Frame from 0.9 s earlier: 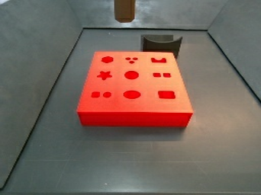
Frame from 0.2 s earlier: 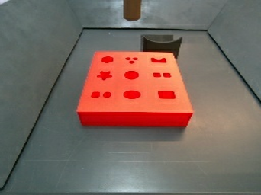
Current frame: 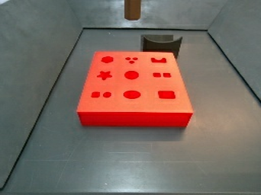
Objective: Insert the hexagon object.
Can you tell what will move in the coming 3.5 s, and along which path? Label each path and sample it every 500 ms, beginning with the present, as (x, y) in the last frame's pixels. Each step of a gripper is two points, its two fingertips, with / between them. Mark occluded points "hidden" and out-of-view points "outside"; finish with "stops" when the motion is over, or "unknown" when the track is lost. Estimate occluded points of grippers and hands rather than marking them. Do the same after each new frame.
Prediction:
brown hexagonal peg: (133, 5) (125, 10) (118, 16) (112, 24) (107, 33) (104, 40) (108, 43) (104, 48)
gripper: outside outside (125, 6)/(108, 9) (119, 25)/(105, 27) (110, 28)/(95, 31) (111, 33)/(97, 36) (115, 36)/(101, 38) (111, 43)/(98, 45)

